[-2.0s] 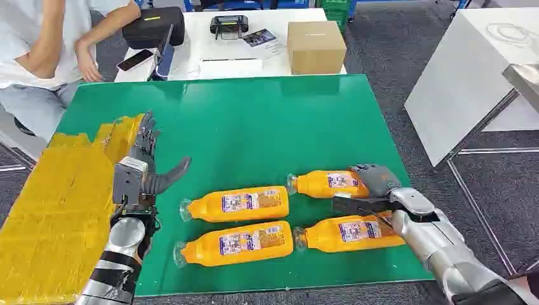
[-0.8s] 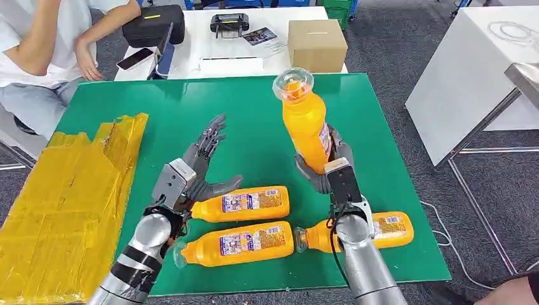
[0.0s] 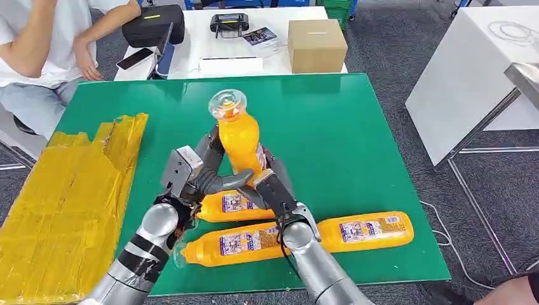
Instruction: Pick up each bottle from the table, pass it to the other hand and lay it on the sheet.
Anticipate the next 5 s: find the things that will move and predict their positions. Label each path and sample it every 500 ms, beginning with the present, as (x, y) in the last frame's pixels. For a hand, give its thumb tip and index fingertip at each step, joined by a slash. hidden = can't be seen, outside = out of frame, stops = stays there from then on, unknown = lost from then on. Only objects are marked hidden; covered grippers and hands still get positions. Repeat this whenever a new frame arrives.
orange detergent bottle: (241, 142) (225, 152) (227, 151) (221, 148) (193, 138) (164, 138) (134, 153) (103, 168) (89, 180) (87, 194) (86, 201)
left robot hand: (251, 173)/(226, 123) (247, 170)/(239, 112) (249, 170)/(241, 116) (244, 163)/(234, 119) (216, 146)/(188, 117) (188, 142)/(152, 120) (159, 156)/(133, 131) (130, 171)/(115, 141) (114, 185)/(106, 152) (106, 205)/(108, 169) (105, 217)/(107, 175)
right robot hand: (237, 187)/(260, 147) (226, 191)/(249, 156) (227, 191)/(250, 158) (227, 191)/(251, 155) (231, 187)/(254, 139) (237, 184)/(263, 127) (246, 183)/(280, 123) (255, 182)/(297, 120) (260, 182)/(305, 119) (264, 182)/(308, 120) (269, 182)/(311, 122)
human hand on the left: outside outside (59, 62)/(73, 74) (48, 96)/(61, 103) (47, 98)/(59, 104) (46, 99)/(58, 105) (47, 97)/(60, 103) stops
human hand on the right: (97, 65)/(102, 79) (88, 62)/(92, 78) (65, 57)/(64, 73) (88, 64)/(92, 77) (88, 66)/(93, 79) (89, 67)/(95, 80) stops

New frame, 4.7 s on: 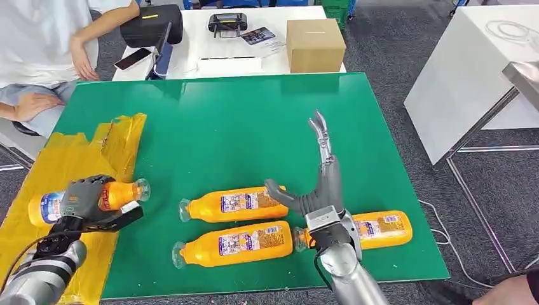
orange detergent bottle: (87, 201) (86, 201) (86, 202) (86, 203) (86, 204) (71, 194) (63, 164) (96, 126) (129, 88) (148, 66) (148, 66)
left robot hand: (103, 216)/(109, 178) (107, 218)/(105, 174) (111, 216)/(96, 167) (116, 207)/(80, 157) (128, 203)/(84, 150) (147, 206)/(107, 146) (155, 210)/(116, 142) (158, 216)/(122, 143) (161, 223)/(129, 144) (162, 225)/(132, 143) (162, 222)/(130, 139)
right robot hand: (267, 181)/(311, 120) (270, 183)/(311, 123) (272, 190)/(308, 130) (273, 203)/(299, 145) (282, 221)/(293, 165) (303, 235)/(300, 184) (319, 237)/(314, 186) (331, 241)/(322, 191) (344, 245)/(331, 195) (354, 247)/(340, 199) (360, 249)/(346, 203)
human hand on the left: (49, 94)/(63, 101) (50, 96)/(64, 103) (51, 96)/(63, 104) (53, 92)/(62, 104) (61, 128)/(61, 146) (56, 178)/(58, 186) (42, 151)/(63, 139) (72, 116)/(89, 111) (102, 80)/(116, 83) (120, 57)/(131, 65) (120, 51)/(131, 63)

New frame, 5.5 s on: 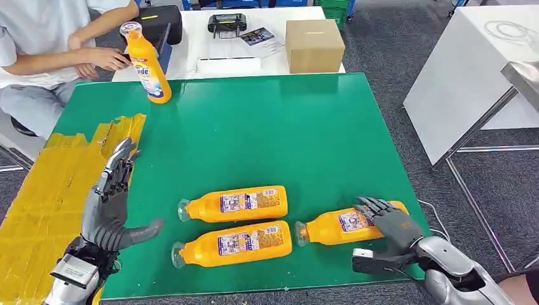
orange detergent bottle: (354, 224) (355, 226) (357, 218) (360, 216) (363, 213) (353, 191) (334, 155) (265, 136) (235, 154) (238, 154) (262, 142)
left robot hand: (163, 222)/(131, 139) (164, 221)/(129, 137) (168, 220)/(132, 141) (165, 223)/(130, 145) (163, 227)/(128, 150) (174, 221)/(146, 147) (195, 209)/(177, 139) (214, 173)/(203, 115) (217, 164)/(204, 109) stops
right robot hand: (368, 249)/(355, 206) (373, 243)/(363, 197) (377, 236)/(371, 197) (385, 237)/(377, 195) (393, 238)/(383, 194) (370, 219)/(374, 177) (327, 186)/(355, 151) (259, 172)/(285, 139) (230, 191)/(254, 157) (229, 191)/(257, 159) (249, 175)/(280, 149)
human hand on the left: (120, 51)/(130, 62) (110, 61)/(115, 73) (115, 60)/(119, 69) (114, 58)/(118, 69) (113, 56)/(117, 69) (113, 57)/(118, 68) (114, 61)/(120, 67) (106, 58)/(114, 66) (115, 56)/(124, 64) (118, 57)/(125, 66) (121, 58)/(128, 66)

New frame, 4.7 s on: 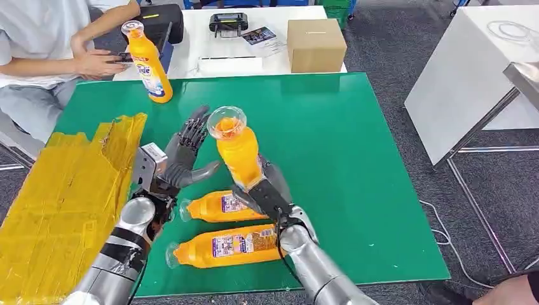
orange detergent bottle: (240, 152) (277, 136) (274, 131) (250, 140) (234, 143) (217, 146) (200, 149) (198, 150) (195, 152) (191, 153) (156, 140)
left robot hand: (219, 163)/(207, 107) (220, 167)/(206, 113) (220, 169)/(208, 115) (221, 169)/(210, 115) (221, 170)/(211, 115) (221, 170)/(211, 114) (221, 171)/(212, 114) (220, 170)/(210, 115) (218, 170)/(209, 124) (216, 171)/(205, 139) (184, 151)/(145, 125)
right robot hand: (232, 188)/(259, 156) (259, 166)/(294, 144) (265, 164)/(294, 136) (253, 172)/(271, 134) (241, 175)/(255, 137) (228, 178)/(239, 141) (216, 181)/(222, 144) (212, 183)/(220, 145) (210, 185)/(218, 147) (206, 189)/(213, 150) (205, 201)/(222, 139)

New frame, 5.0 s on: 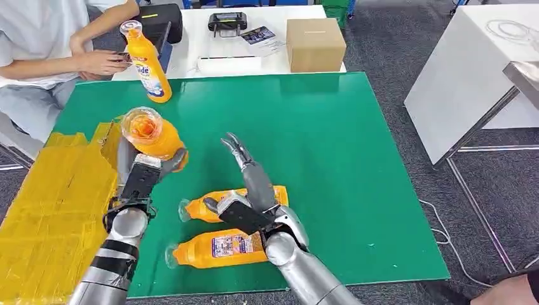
orange detergent bottle: (156, 140) (131, 139) (97, 168) (77, 191) (80, 203) (90, 199) (94, 193) (89, 194) (62, 156) (80, 90) (109, 61)
left robot hand: (184, 151)/(145, 125) (139, 163)/(115, 123) (111, 187)/(101, 150) (93, 208)/(94, 173) (95, 220)/(101, 183) (102, 220)/(101, 178) (113, 219)/(104, 171) (121, 201)/(85, 152) (137, 181)/(82, 132) (152, 172)/(97, 120) (155, 169)/(101, 117)
right robot hand: (205, 201)/(222, 139) (222, 191)/(249, 124) (242, 182)/(273, 119) (256, 177)/(289, 116) (258, 177)/(291, 116) (258, 175)/(289, 115) (256, 176)/(285, 115) (250, 179)/(270, 119) (229, 193)/(230, 139) (214, 213)/(201, 165) (216, 220)/(205, 174)
human hand on the left: (122, 56)/(128, 65) (120, 55)/(131, 64) (122, 54)/(130, 64) (121, 56)/(128, 64) (120, 56)/(128, 64) (123, 56)/(130, 65) (105, 54)/(113, 64) (70, 128)/(67, 149) (50, 129)/(40, 150) (84, 90)/(86, 104) (100, 65)/(111, 76)

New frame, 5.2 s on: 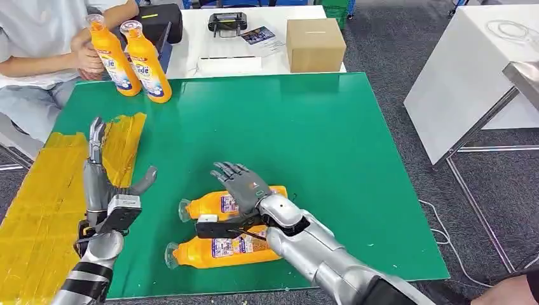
orange detergent bottle: (237, 204) (237, 199) (239, 193) (242, 193) (243, 184) (236, 160) (233, 158) (230, 163) (226, 166) (219, 167) (218, 169)
left robot hand: (154, 169)/(100, 118) (156, 168)/(102, 116) (159, 165)/(105, 113) (162, 167)/(109, 116) (166, 170)/(117, 118) (190, 178)/(155, 124) (198, 176)/(172, 120) (202, 171)/(181, 114) (207, 166)/(189, 108) (214, 164)/(191, 106) (216, 164)/(198, 110)
right robot hand: (219, 219)/(211, 173) (232, 215)/(226, 173) (240, 211)/(233, 178) (247, 209)/(242, 177) (250, 201)/(245, 168) (249, 184)/(251, 146) (245, 185)/(249, 146) (241, 190)/(245, 151) (235, 195)/(241, 156) (231, 197)/(236, 158) (230, 199)/(237, 158)

